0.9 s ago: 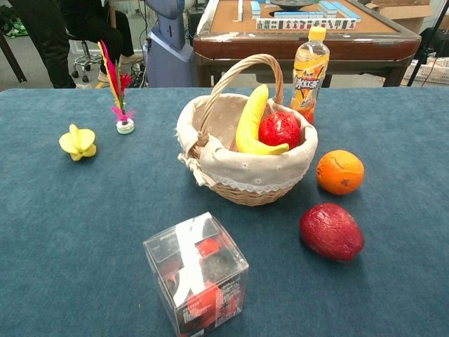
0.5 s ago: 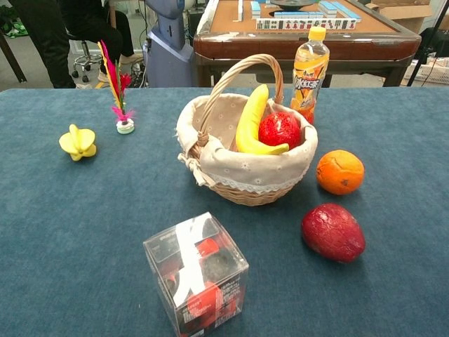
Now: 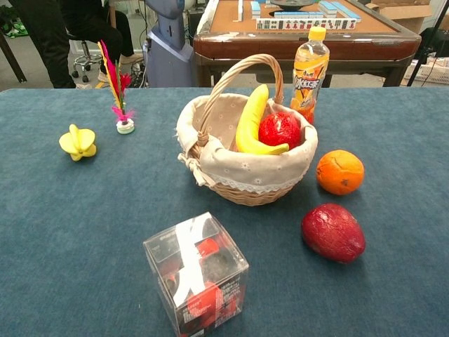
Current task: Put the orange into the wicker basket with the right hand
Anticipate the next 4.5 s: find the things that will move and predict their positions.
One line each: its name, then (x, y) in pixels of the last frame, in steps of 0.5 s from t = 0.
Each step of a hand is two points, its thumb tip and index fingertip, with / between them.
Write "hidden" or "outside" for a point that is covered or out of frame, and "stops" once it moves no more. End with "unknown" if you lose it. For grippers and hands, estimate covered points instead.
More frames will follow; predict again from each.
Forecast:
orange: (340, 172) (340, 172) (340, 172) (342, 169) (350, 156) (342, 119) (306, 115) (291, 117) (282, 124) (283, 124)
right robot hand: outside (444, 175)/(399, 100) (391, 187)/(355, 127) (361, 191)/(331, 146) (363, 176)/(336, 132) (354, 141)/(327, 94) (316, 136)/(294, 91) (311, 130)/(289, 72) (333, 124)/(308, 63) outside

